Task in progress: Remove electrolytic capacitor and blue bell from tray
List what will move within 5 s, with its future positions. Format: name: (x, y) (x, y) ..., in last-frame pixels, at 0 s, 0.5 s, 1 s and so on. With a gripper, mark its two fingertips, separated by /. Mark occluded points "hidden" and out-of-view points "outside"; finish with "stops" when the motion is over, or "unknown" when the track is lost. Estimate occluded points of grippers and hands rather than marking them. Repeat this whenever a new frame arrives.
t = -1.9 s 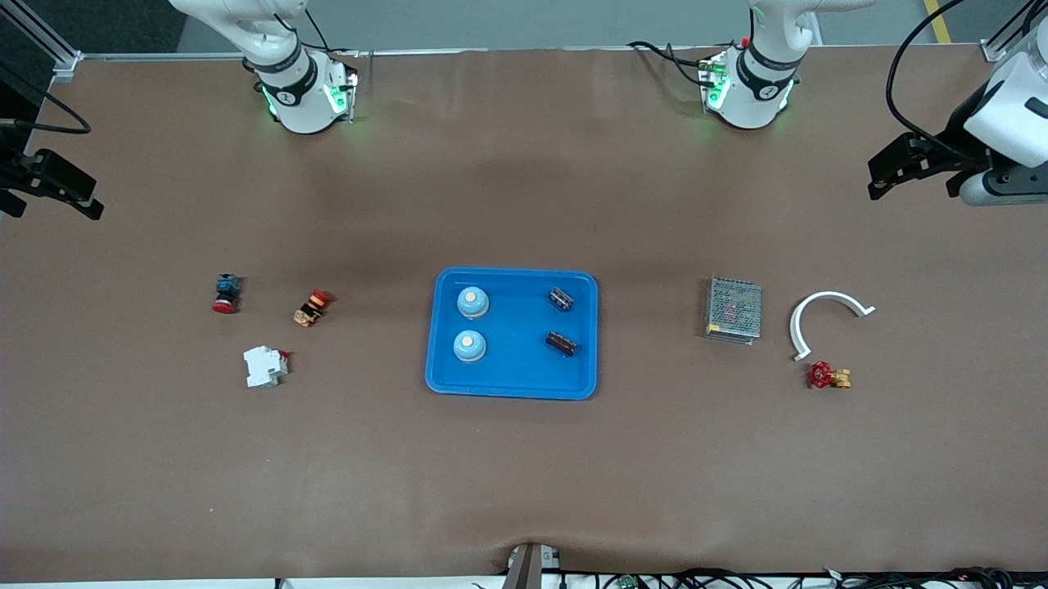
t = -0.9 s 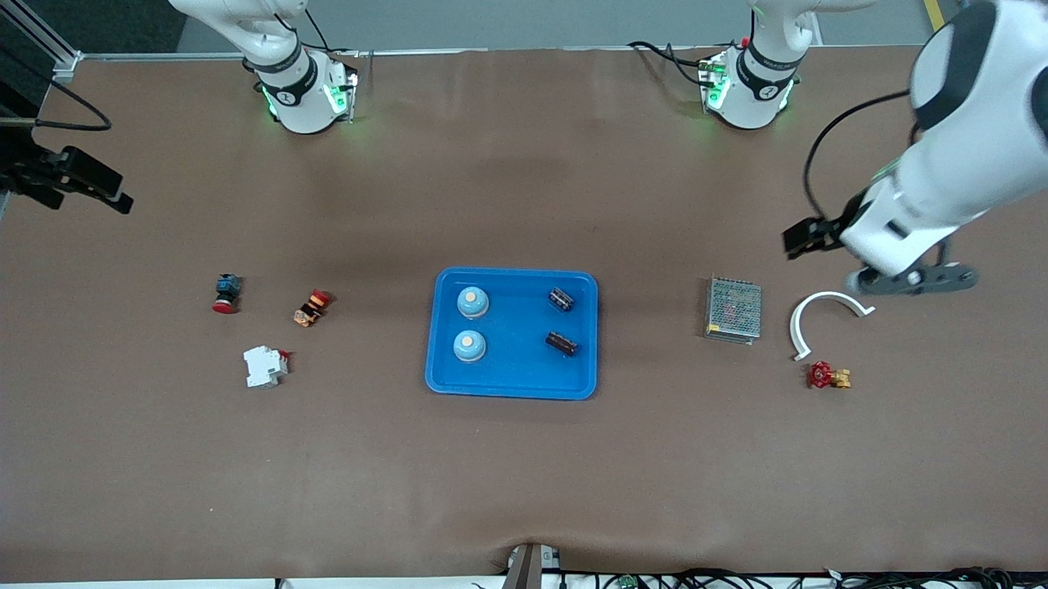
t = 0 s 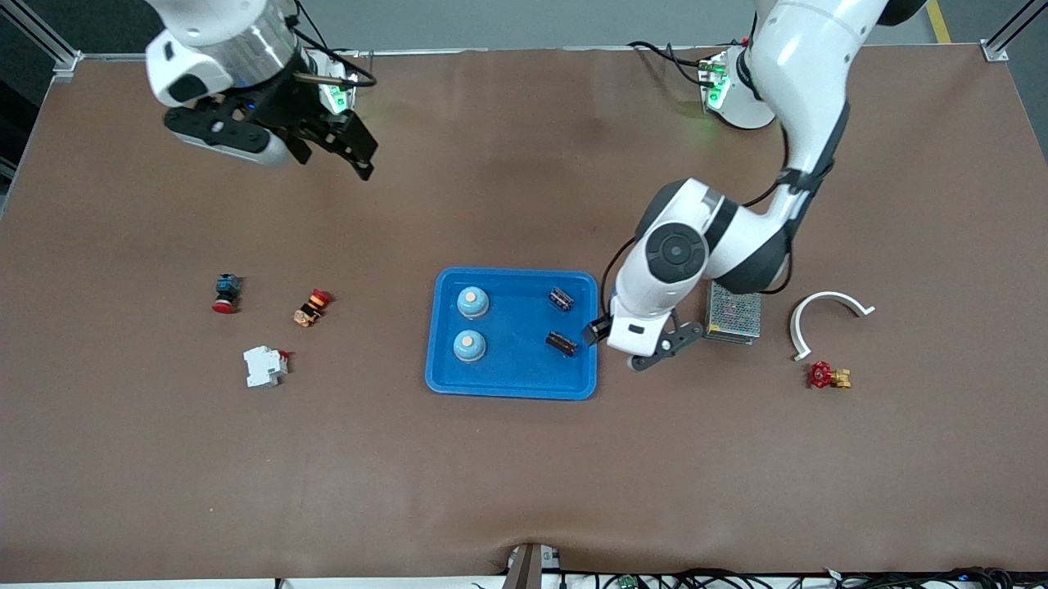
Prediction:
dark brown electrolytic capacitor: (562, 344) (562, 344) hidden hidden hidden hidden hidden hidden hidden (830, 335) (830, 335)
robot's left gripper: (596, 338)/(637, 315) (557, 357)/(586, 329) (552, 354)/(574, 331) (557, 349)/(567, 340) (598, 362)/(608, 352) (713, 348)/(727, 339) (803, 331)/(817, 323) (840, 330)/(853, 322) (834, 336)/(846, 328) (827, 338)/(840, 330) (830, 352)/(866, 329)
robot's right gripper: (310, 160)/(367, 174) (358, 191)/(415, 205) (395, 218)/(451, 229) (411, 246)/(465, 254) (426, 286)/(478, 293) (426, 326)/(475, 326) (435, 341)/(481, 339) (441, 341)/(485, 338) (448, 343)/(491, 340) stops

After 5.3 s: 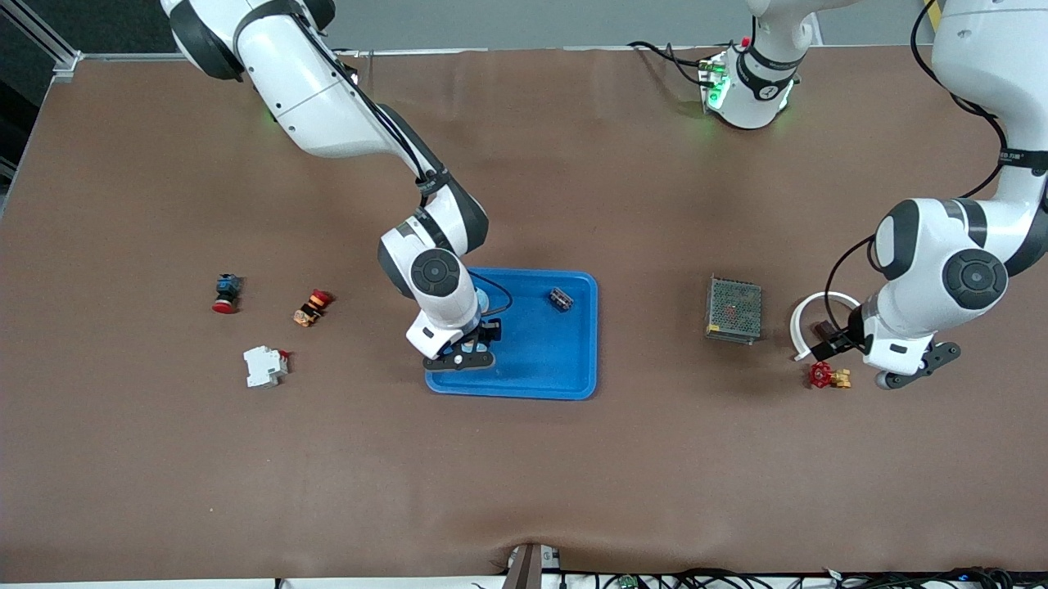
light blue bell: (470, 345) (469, 347) (404, 360) (294, 372) (222, 379) (203, 387) (207, 390) (208, 390) (209, 391) hidden (210, 391)
dark striped electrolytic capacitor: (560, 299) (560, 299) (560, 299) (560, 299) hidden hidden hidden hidden hidden hidden (801, 280)
robot's left gripper: (821, 353)/(861, 331) (733, 350)/(772, 324) (621, 329)/(657, 301) (571, 321)/(606, 295) (551, 319)/(580, 294) (550, 312)/(570, 292) (556, 319)/(567, 308) (640, 347)/(653, 336) (762, 333)/(777, 322) (794, 300)/(809, 290) (800, 280)/(814, 271)
robot's right gripper: (454, 345)/(486, 342) (456, 349)/(485, 346) (393, 353)/(426, 344) (277, 373)/(307, 355) (202, 385)/(228, 362) (181, 398)/(203, 372) (195, 401)/(215, 376) (193, 402)/(217, 373) (189, 400)/(218, 364) (214, 370)/(256, 342) (309, 332)/(359, 319)

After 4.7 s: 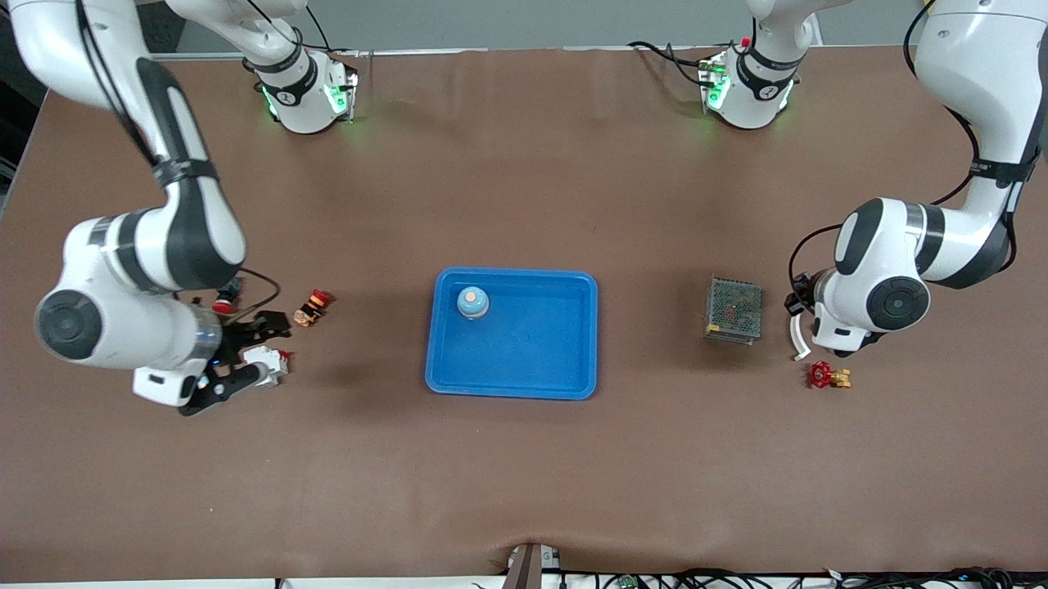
light blue bell: (473, 303) (473, 303) (473, 303) (473, 303) (473, 303) (473, 303) (473, 303) (473, 303) hidden hidden (311, 313)
robot's left gripper: (801, 289)/(815, 280) (799, 280)/(812, 271) (796, 283)/(808, 274) (790, 297)/(825, 275) (805, 320)/(847, 293) (833, 335)/(879, 304) (887, 330)/(950, 311) (894, 301)/(959, 281) (906, 240)/(977, 226) (884, 203)/(956, 192) (877, 190)/(947, 181)
robot's right gripper: (242, 356)/(287, 332) (345, 321)/(394, 312) (424, 300)/(472, 300) (444, 304)/(487, 306) (449, 303)/(491, 305) (456, 302)/(497, 304) (453, 303)/(494, 305) (455, 304)/(487, 305) (456, 305)/(486, 306) (430, 304)/(462, 304) (324, 311)/(360, 303)

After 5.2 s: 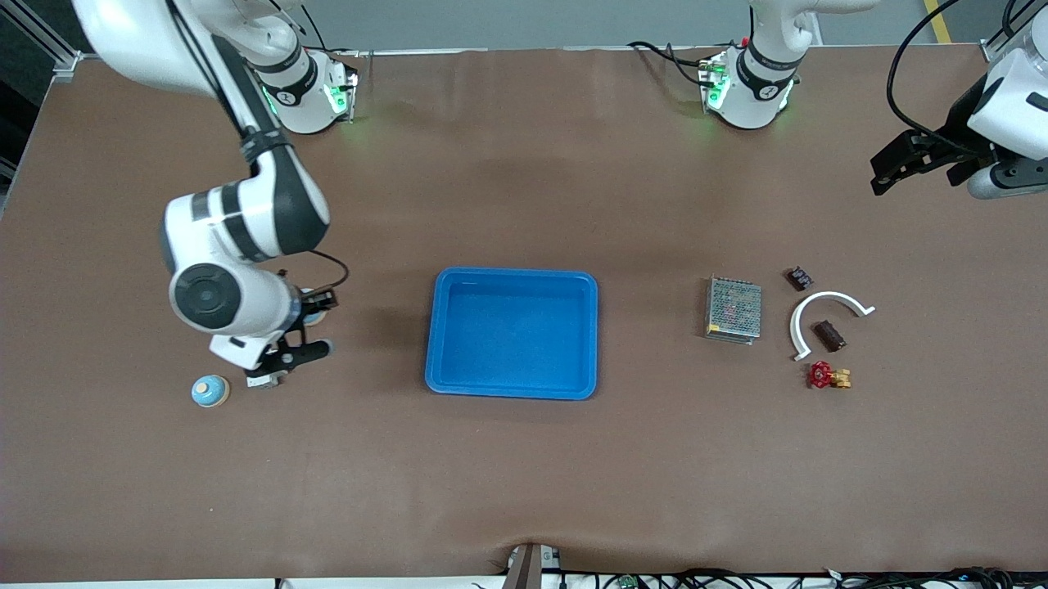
light blue bell: (311, 313) (262, 313) (264, 311) (265, 309) (269, 309) stops
robot's right gripper: (288, 315)/(323, 305) (245, 319)/(277, 306) (245, 315)/(274, 300) (246, 315)/(275, 301) (253, 315)/(281, 301) (255, 317)/(284, 302) (242, 315)/(280, 296) (208, 308)/(255, 290) (129, 305)/(187, 289) (76, 285)/(142, 276) (71, 247)/(139, 240)

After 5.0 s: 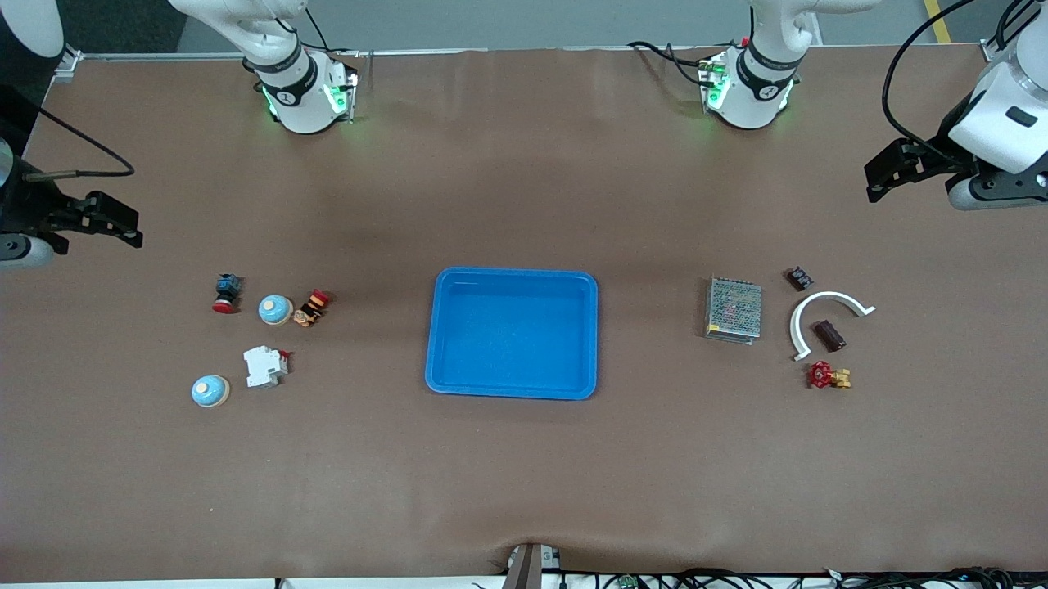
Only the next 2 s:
robot's right gripper: (70, 249)/(138, 243) (33, 233)/(105, 237) (34, 267)/(106, 268) stops

